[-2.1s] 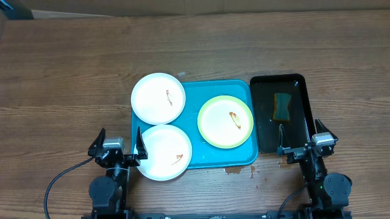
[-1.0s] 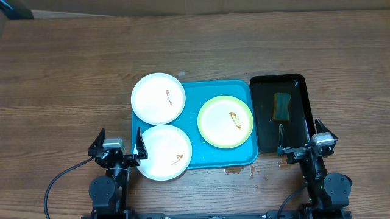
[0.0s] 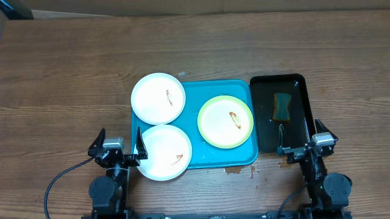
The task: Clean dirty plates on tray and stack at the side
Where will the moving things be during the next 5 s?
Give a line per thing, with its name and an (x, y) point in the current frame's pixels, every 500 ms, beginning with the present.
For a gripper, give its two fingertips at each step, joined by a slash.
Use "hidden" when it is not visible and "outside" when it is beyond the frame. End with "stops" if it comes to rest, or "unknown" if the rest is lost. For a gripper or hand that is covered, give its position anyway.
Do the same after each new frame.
robot's left gripper: (105, 129)/(138, 128) (105, 129)/(138, 128) (105, 129)/(138, 128) (105, 126)/(139, 126) (110, 123)/(143, 124) (137, 106)/(156, 98) (176, 127)/(180, 127) (191, 122)/(199, 122) (189, 126)/(196, 125) (194, 124)/(199, 123) (190, 125)/(199, 123)

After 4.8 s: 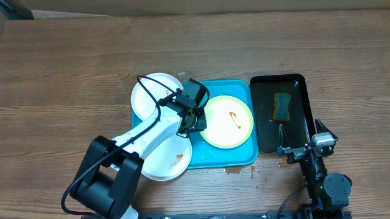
robot's left gripper: (191, 125)/(199, 123) (191, 125)/(199, 123) (195, 124)/(204, 123) (196, 124)/(205, 123) (198, 125)/(201, 125) (200, 124)/(200, 124) (199, 125)/(200, 125) stops
robot's right gripper: (281, 126)/(314, 120) (282, 125)/(315, 120) (293, 118)/(327, 114) (282, 86)/(315, 89) (276, 92)/(303, 97) (276, 100)/(297, 104) (277, 109)/(295, 114) (280, 116)/(288, 119) (277, 108)/(293, 113) (281, 111)/(285, 112) (278, 109)/(290, 113)

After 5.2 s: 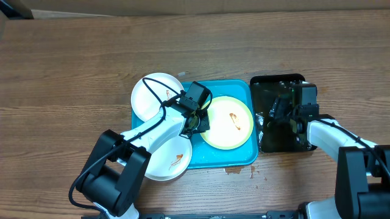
robot's right gripper: (274, 105)/(294, 111) (283, 102)/(284, 103) (278, 98)/(288, 101) (270, 108)/(295, 116) (271, 111)/(294, 119) (276, 116)/(290, 121) (282, 119)/(283, 119) (279, 118)/(288, 121) (275, 114)/(293, 118) (273, 108)/(290, 110) (281, 114)/(281, 114)

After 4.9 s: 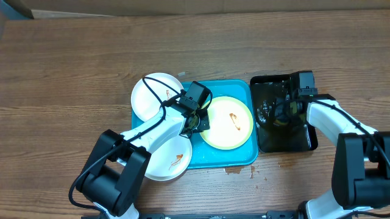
green and yellow sponge: (282, 113) (281, 114) (286, 97) (281, 111) (278, 111) (280, 112) (276, 122) (276, 122) (276, 119) (269, 111) (239, 114)
robot's right gripper: (281, 112)/(281, 112) (280, 114)/(281, 114) (287, 97)/(287, 97) (285, 108)/(285, 108) (281, 106)/(281, 106) (283, 109)/(284, 109) (274, 114)/(286, 115) (273, 119)/(285, 120) (278, 120)/(279, 120) (273, 101)/(273, 101) (239, 109)/(239, 109)

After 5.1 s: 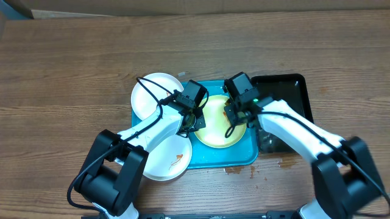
yellow-green plate: (220, 121) (220, 121) (220, 121) (220, 121) (220, 121) (220, 121) (220, 121) (220, 121) (219, 120) (213, 114) (222, 98)
green and yellow sponge: (232, 116) (234, 120) (228, 124) (216, 122) (249, 102) (284, 95) (284, 98) (284, 101) stops
robot's left gripper: (192, 124)/(193, 124) (193, 124)/(193, 124) (193, 124)/(193, 124) (192, 124)/(193, 124) (192, 124)/(193, 124) (192, 124)/(193, 124) (190, 124)/(195, 123) (187, 124)/(198, 122) (192, 123)/(192, 123) (185, 113)/(185, 113) (191, 90)/(191, 90)
robot's right gripper: (238, 111)/(238, 111) (234, 118)/(234, 118) (228, 125)/(228, 125) (215, 121)/(215, 121) (260, 100)/(260, 100) (284, 96)/(284, 96) (278, 103)/(288, 105) (279, 92)/(293, 95) (295, 76)/(321, 87) stops

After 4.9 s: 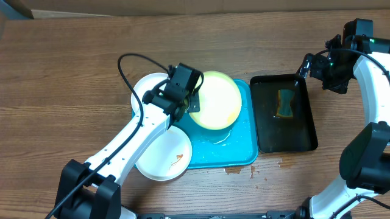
yellow-green plate: (213, 100) (258, 89) (274, 98) (290, 106) (290, 111) (291, 109) (293, 105) (283, 114) (235, 92) (174, 71) (98, 90)
robot's left gripper: (186, 98)/(186, 98) (226, 84)/(226, 84) (249, 83)/(249, 83) (271, 88)/(271, 88) (280, 93)/(280, 93) (286, 92)/(286, 92) (289, 88)/(289, 88) (272, 100)/(273, 100) (238, 87)/(238, 87) (138, 78)/(138, 78) (68, 114)/(68, 113)

